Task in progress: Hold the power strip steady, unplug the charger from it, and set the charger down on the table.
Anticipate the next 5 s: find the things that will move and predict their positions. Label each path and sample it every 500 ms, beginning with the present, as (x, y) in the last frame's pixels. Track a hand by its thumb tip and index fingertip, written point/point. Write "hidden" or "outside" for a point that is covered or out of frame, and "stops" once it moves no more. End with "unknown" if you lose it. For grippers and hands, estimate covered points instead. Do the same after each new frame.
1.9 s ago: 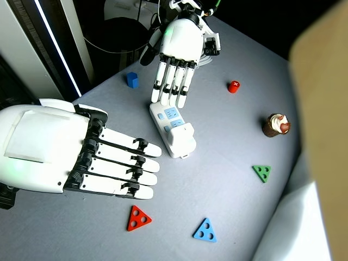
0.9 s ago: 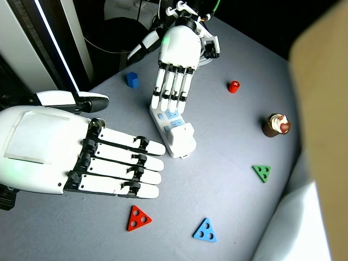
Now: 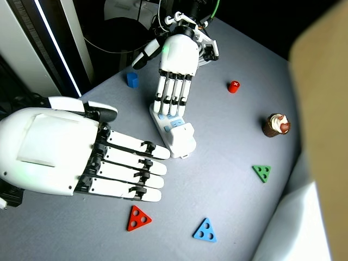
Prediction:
left robot hand: (116, 114)/(169, 154) (123, 127)/(177, 148) (138, 129)/(189, 154) (154, 124)/(197, 154) (162, 124)/(201, 147) (168, 123)/(204, 142) (170, 127)/(206, 147) (171, 129)/(206, 148) (171, 131)/(198, 145) (170, 134)/(190, 141) (170, 134)/(190, 139)
right robot hand: (134, 67)/(157, 111) (134, 72)/(156, 116) stops

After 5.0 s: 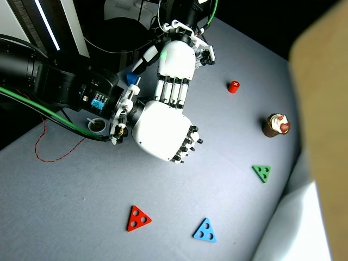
white charger: hidden hidden hidden hidden hidden hidden hidden (147, 159) (151, 157) (148, 159) (152, 152)
left robot hand: (170, 134)/(190, 139) (169, 134)/(190, 138) (169, 134)/(190, 138) (168, 134)/(190, 139) (166, 135)/(192, 139) (155, 142)/(182, 145) (143, 151)/(170, 150) (136, 162)/(161, 155) (141, 164)/(165, 152) (136, 163)/(162, 154) (135, 152)/(172, 147)

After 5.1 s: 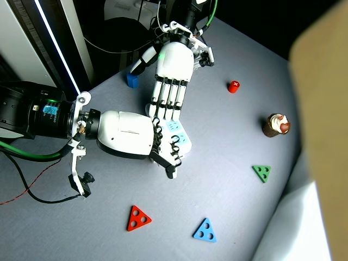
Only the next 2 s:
left robot hand: (135, 149)/(175, 146) (121, 141)/(177, 162) (114, 119)/(157, 169) (104, 94)/(155, 139) (104, 98)/(154, 140)
right robot hand: (132, 73)/(152, 115) (134, 71)/(152, 114) (141, 70)/(165, 114) (142, 63)/(174, 109) (139, 60)/(171, 107)

